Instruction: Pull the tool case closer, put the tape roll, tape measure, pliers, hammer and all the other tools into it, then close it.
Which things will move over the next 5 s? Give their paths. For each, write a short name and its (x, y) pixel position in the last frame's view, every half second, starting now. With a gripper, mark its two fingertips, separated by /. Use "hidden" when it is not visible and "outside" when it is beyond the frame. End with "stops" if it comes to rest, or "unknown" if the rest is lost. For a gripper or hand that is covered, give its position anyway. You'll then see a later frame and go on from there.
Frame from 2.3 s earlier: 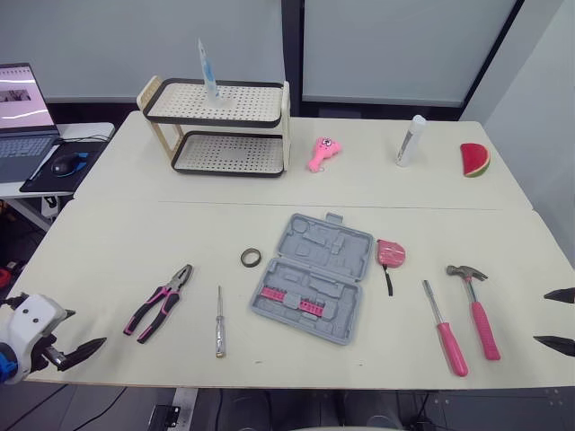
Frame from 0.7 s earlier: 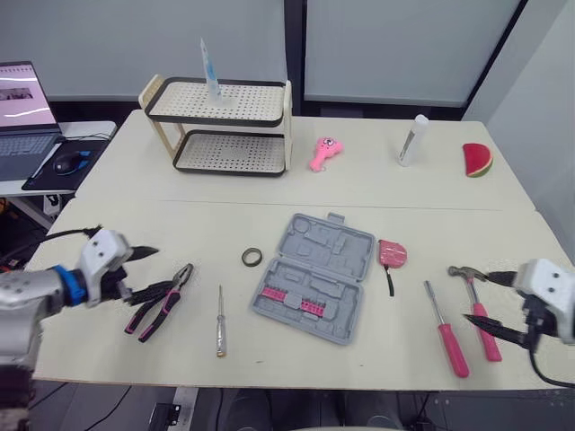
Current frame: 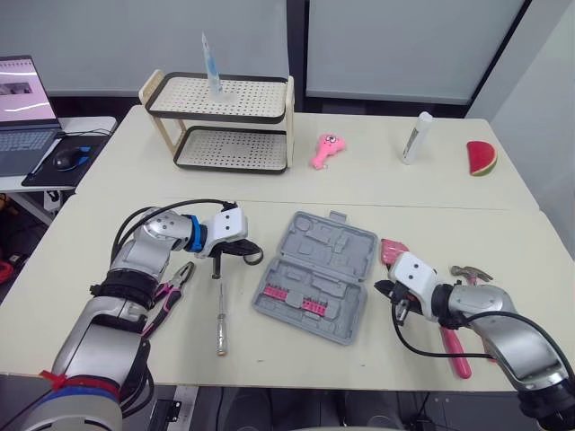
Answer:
gray tool case: (314, 278) (314, 278) (314, 278) (319, 288) (323, 301) (327, 317) (327, 329) (326, 333) (327, 338) stops
left gripper: (258, 248)/(259, 251) (273, 249)/(274, 251) (282, 252)/(283, 254) (285, 264)/(286, 266) (284, 282)/(285, 284) (283, 302)/(284, 304) (282, 314)/(282, 317) (280, 319)/(280, 321) (280, 325)/(280, 327) (280, 326)/(280, 328) (232, 285)/(234, 288)
right gripper: (376, 284)/(374, 286) (370, 281)/(369, 283) (363, 280)/(362, 281) (365, 287)/(364, 289) (370, 298)/(369, 299) (374, 310)/(373, 312) (373, 321)/(372, 323) (373, 326)/(372, 328) (373, 330)/(372, 332) (374, 331)/(373, 333) (420, 311)/(418, 313)

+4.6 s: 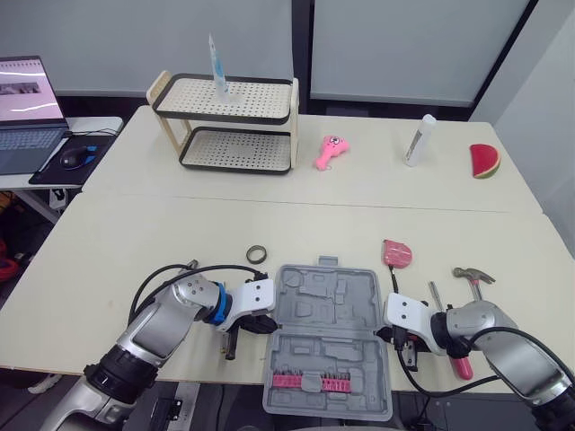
black tape roll: (256, 255) (256, 255) (256, 255) (256, 255) (256, 255) (256, 255) (256, 255) (256, 255) (257, 254) (271, 262) (292, 274)
left gripper: (280, 326)/(280, 328) (220, 275)/(222, 278) (113, 307)/(130, 319) (82, 326)/(111, 343) (103, 300)/(130, 325) (208, 243)/(217, 278) (250, 247)/(252, 268) (258, 251)/(262, 271) (260, 255)/(261, 260) (273, 264)/(276, 270) (296, 276)/(298, 282)
right gripper: (375, 331)/(374, 333) (431, 306)/(429, 308) (507, 312)/(501, 324) (543, 327)/(525, 359) (486, 283)/(471, 326) (375, 261)/(364, 307) (357, 263)/(343, 305) (354, 266)/(340, 308) (355, 269)/(340, 312) (358, 271)/(341, 312) (360, 272)/(343, 311)

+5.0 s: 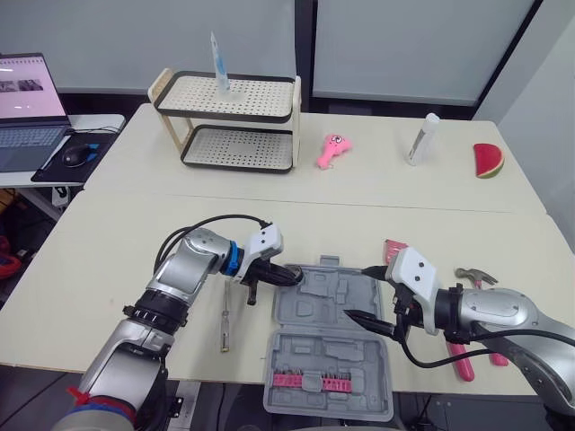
left gripper: (296, 276)/(298, 282) (298, 277)/(301, 282) (301, 265)/(303, 279) (305, 253)/(305, 277) (305, 265)/(306, 272) (305, 277)/(305, 282) (248, 247)/(250, 253) (157, 260)/(168, 268) (85, 314)/(112, 326) (113, 316)/(142, 339) (222, 264)/(236, 306)
right gripper: (360, 272)/(343, 311) (361, 271)/(343, 310) (362, 273)/(344, 312) (362, 275)/(344, 313) (364, 276)/(345, 314) (363, 276)/(345, 314) (400, 263)/(376, 300) (473, 277)/(444, 309) (530, 308)/(500, 337) (506, 306)/(478, 331) (431, 279)/(405, 295)

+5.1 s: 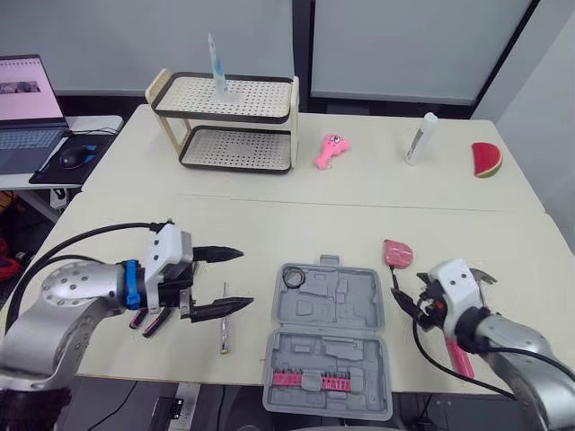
pink tape measure: (397, 254) (397, 254) (396, 253) (399, 261) (407, 289) (414, 329) (416, 350) (415, 353) (416, 354) (413, 352) (409, 350)
left gripper: (244, 253)/(254, 299) (268, 256)/(272, 306) (277, 261)/(279, 311) (281, 270)/(283, 321) (288, 286)/(286, 341) (297, 300)/(289, 360) (301, 306)/(292, 367) (301, 307)/(291, 369) (301, 309)/(291, 371) (302, 311)/(290, 373) (303, 314)/(291, 375)
right gripper: (416, 274)/(391, 288) (400, 269)/(386, 277) (394, 267)/(389, 270) (402, 276)/(399, 278) (416, 309)/(413, 311) (419, 354)/(416, 356) (417, 377)/(413, 379) (423, 364)/(418, 380) (434, 337)/(431, 376) (431, 328)/(430, 372) (419, 332)/(421, 369)

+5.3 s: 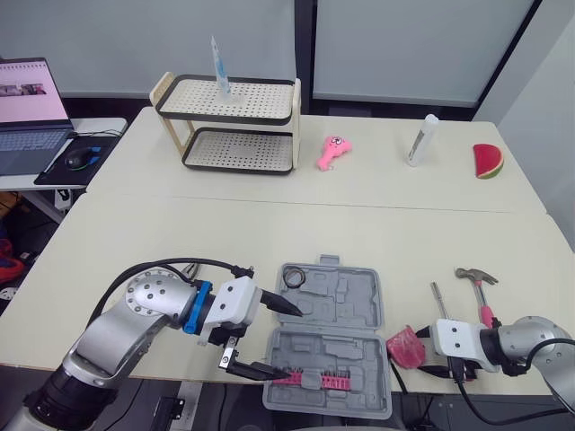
pink tape measure: (406, 348) (403, 344) (401, 339) (399, 337) (400, 337) (418, 340) (430, 352) (422, 361) stops
left gripper: (304, 315)/(291, 376) (305, 311)/(293, 371) (307, 306)/(295, 366) (309, 305)/(297, 364) (309, 307)/(297, 367) (306, 313)/(294, 372) (306, 321)/(292, 381) (309, 324)/(294, 386) stops
right gripper: (412, 335)/(416, 367) (414, 331)/(408, 363) (415, 327)/(399, 360) (413, 325)/(392, 356) (408, 325)/(388, 352) (420, 327)/(410, 356) (426, 334)/(427, 372) (417, 341)/(421, 383) (417, 339)/(424, 386) stops

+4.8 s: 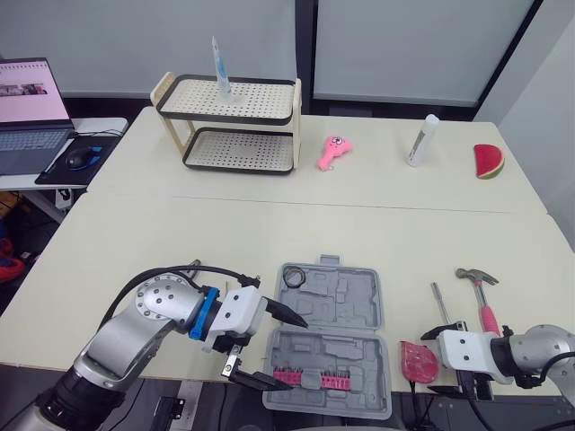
pink tape measure: (420, 363) (420, 362) (408, 347) (389, 321) (369, 296) (363, 285) stops
left gripper: (308, 326)/(294, 388) (309, 325)/(294, 385) (305, 313)/(294, 370) (301, 293)/(295, 347) (297, 274)/(295, 324) stops
right gripper: (420, 339)/(427, 387) (419, 342)/(421, 386) (406, 330)/(407, 367) (386, 306)/(388, 339) (367, 283)/(369, 312) (361, 273)/(363, 300) (360, 269)/(364, 300) (358, 270)/(361, 298) (360, 271)/(361, 294) (363, 272)/(362, 290) (366, 272)/(362, 286)

